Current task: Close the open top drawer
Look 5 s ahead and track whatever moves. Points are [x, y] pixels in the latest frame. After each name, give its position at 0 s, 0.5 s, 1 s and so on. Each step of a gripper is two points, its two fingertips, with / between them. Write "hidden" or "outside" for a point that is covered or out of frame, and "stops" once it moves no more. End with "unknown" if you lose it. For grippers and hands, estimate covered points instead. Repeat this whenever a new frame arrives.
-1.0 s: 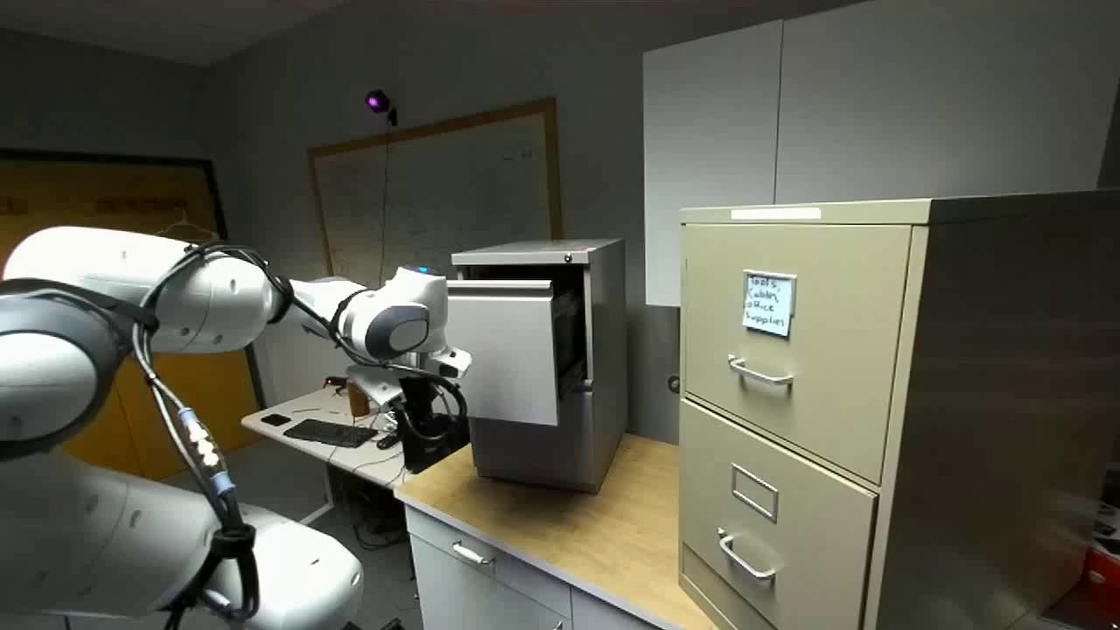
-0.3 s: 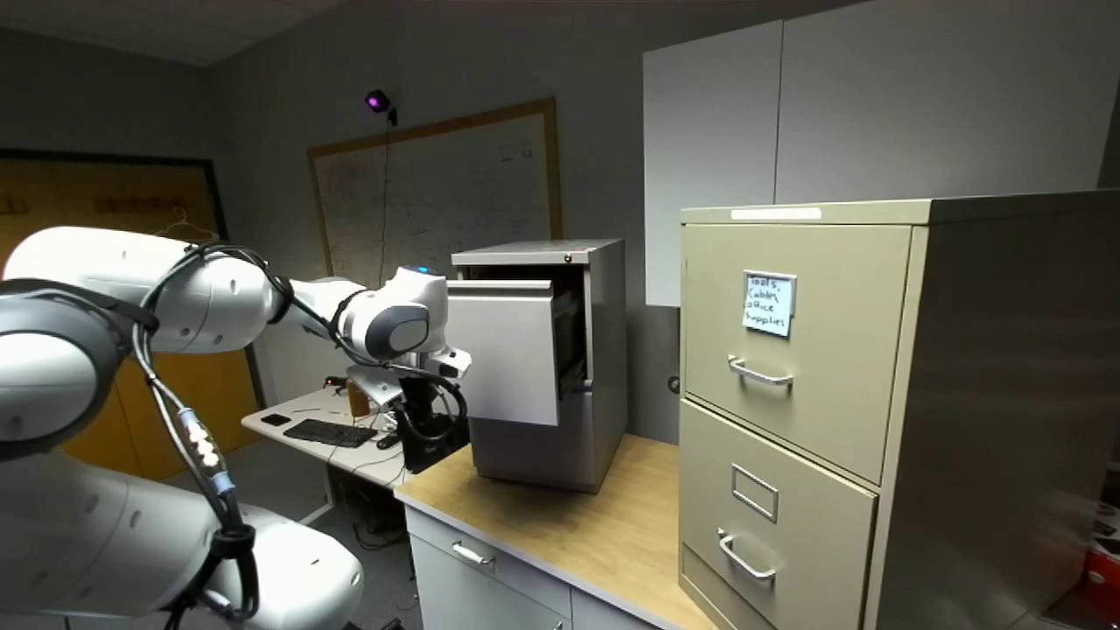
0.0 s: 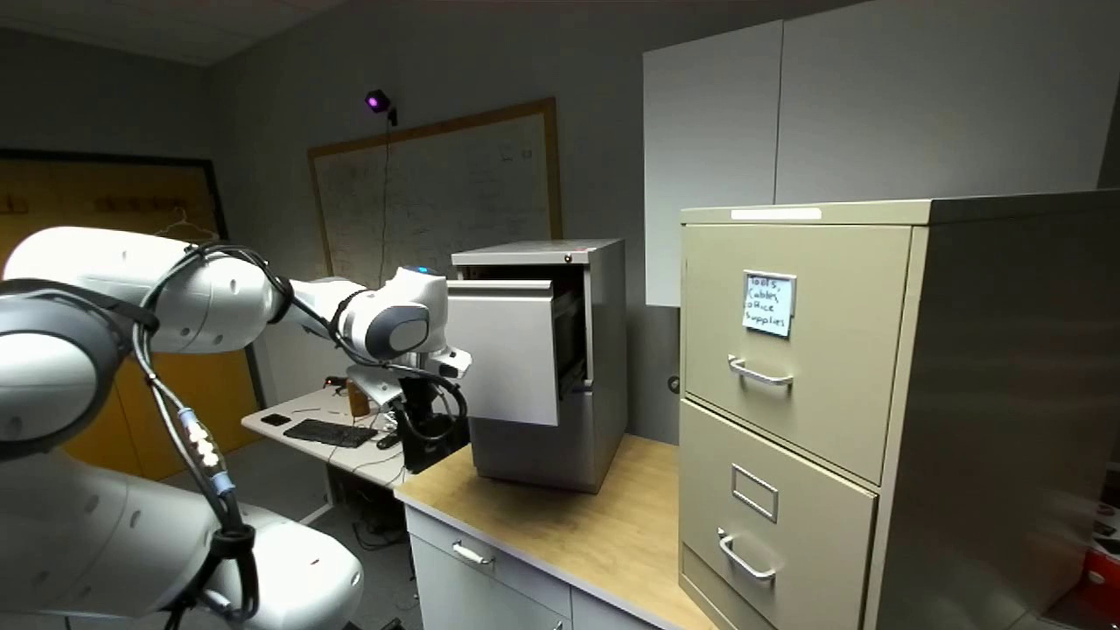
gray metal cabinet drawer: [488, 350] [488, 350] [488, 350] [488, 350] [488, 350] [491, 348] [497, 343] [502, 339] [509, 334] [516, 329] [520, 326]
gripper: [426, 459]/[404, 437] [427, 460]/[405, 437] [426, 451]/[412, 437] [433, 409]/[432, 408] [452, 360]/[452, 360] [458, 341]/[458, 341] [455, 316]/[455, 316] [462, 294]/[462, 293] [480, 284]/[479, 284] [492, 279]/[492, 279] [498, 278]/[497, 278]

